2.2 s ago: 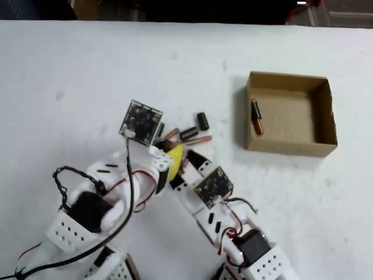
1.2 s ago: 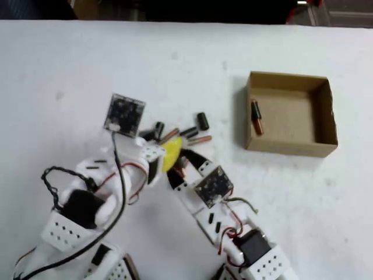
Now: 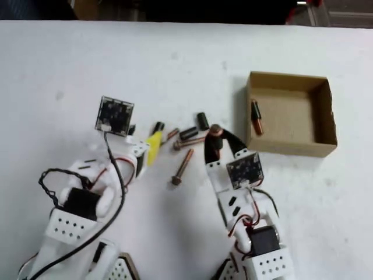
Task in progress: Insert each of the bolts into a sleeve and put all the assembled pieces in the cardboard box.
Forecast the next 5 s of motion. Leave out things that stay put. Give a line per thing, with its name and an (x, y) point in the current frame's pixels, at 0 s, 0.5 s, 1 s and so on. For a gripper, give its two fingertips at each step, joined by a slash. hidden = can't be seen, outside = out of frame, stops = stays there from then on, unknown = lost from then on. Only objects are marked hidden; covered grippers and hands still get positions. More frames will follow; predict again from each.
copper bolt: (217, 142) (256, 134) (273, 122) (277, 104) (281, 85) hidden hidden hidden (263, 112) stops
black sleeve: (217, 141) (257, 133) (273, 123) hidden hidden hidden hidden hidden (262, 107) (264, 105) (265, 104)
left gripper: (135, 125)/(161, 131) (126, 128)/(154, 132) (116, 129)/(122, 130) (110, 129)/(115, 130) (104, 129)/(107, 129) stops
right gripper: (209, 134)/(221, 130) (252, 124)/(265, 124) (268, 114)/(284, 114) (270, 97)/(285, 97) (273, 80)/(286, 79) (268, 90)/(281, 89) (264, 99)/(275, 99) (261, 106)/(272, 105) (258, 107)/(271, 106) (260, 102)/(275, 101) (261, 97)/(276, 95)

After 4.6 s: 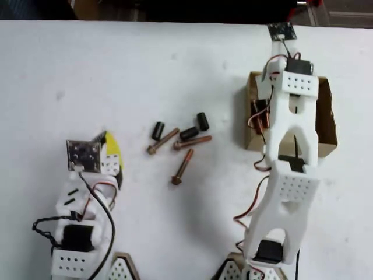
right gripper: (261, 100)/(276, 99) (261, 96)/(276, 94) (254, 104)/(272, 99) (242, 118)/(259, 113) (227, 127)/(243, 120) (217, 124)/(233, 118) (207, 122)/(222, 117) (196, 120)/(212, 115) (198, 123)/(212, 118) (199, 125)/(213, 120) (195, 128)/(209, 122)

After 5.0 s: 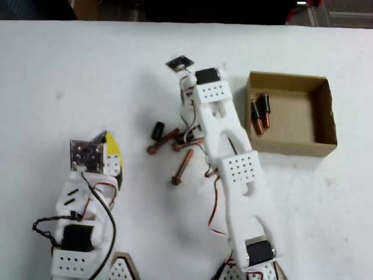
black sleeve: (203, 121) (203, 121) (209, 118) (213, 116) hidden hidden hidden hidden (214, 129) (214, 136) (214, 144)
right gripper: (195, 128)/(209, 122) (198, 125)/(208, 121) (205, 122)/(215, 118) (210, 116)/(220, 112) (212, 107)/(221, 104) (215, 106)/(225, 103) (212, 109)/(222, 105) (209, 116)/(220, 111) (211, 128)/(221, 122) (210, 139)/(220, 133) (209, 148)/(219, 142)

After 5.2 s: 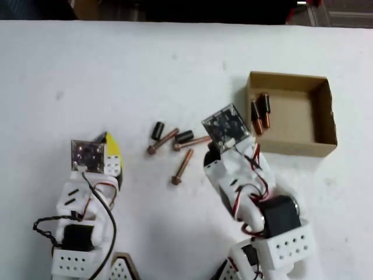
black sleeve: (213, 147) (217, 152) (240, 147) (246, 147) (252, 148) hidden hidden hidden hidden hidden hidden
left gripper: (105, 132)/(108, 132) (105, 132)/(108, 132) (105, 132)/(108, 132) (105, 132)/(108, 132) (105, 132)/(108, 132) (112, 134)/(115, 135) (120, 137)/(123, 138) (127, 139)/(131, 141) (125, 140)/(128, 142) (121, 136)/(124, 138) (121, 136)/(124, 138)
right gripper: (209, 150)/(219, 144) (212, 156)/(222, 149) (234, 150)/(246, 146) (240, 150)/(252, 147) (245, 150)/(258, 147) (240, 153)/(251, 150) (234, 156)/(245, 152) (228, 159)/(239, 155) stops

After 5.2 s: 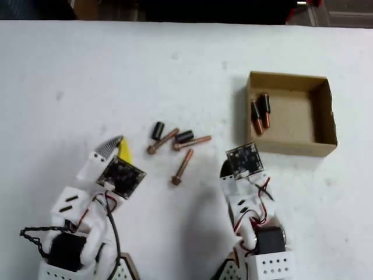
copper bolt: (182, 167) (182, 167) (182, 167) (182, 167) (182, 167) (182, 167) (182, 167) (182, 167) (182, 167) (181, 167) (177, 163)
left gripper: (121, 136)/(124, 138) (124, 125)/(128, 128) (134, 120)/(138, 123) (152, 131)/(157, 136) (165, 142)/(176, 154) (169, 149)/(185, 163) (172, 154)/(188, 168) (176, 159)/(192, 174) (176, 161)/(191, 175) (176, 161)/(190, 173) (173, 159)/(182, 167)

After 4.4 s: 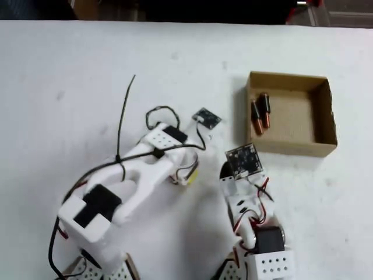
copper bolt: (182, 167) (178, 164) (171, 158) (167, 156) (166, 157) hidden hidden hidden hidden hidden hidden
left gripper: (176, 161)/(191, 174) (173, 159)/(184, 168) (168, 155)/(175, 161) (165, 153)/(171, 159) (164, 153)/(170, 160) (145, 154)/(150, 161) (126, 155)/(130, 162) (113, 158)/(116, 165) (108, 163)/(110, 170) (107, 168)/(109, 175) (108, 169)/(110, 176)

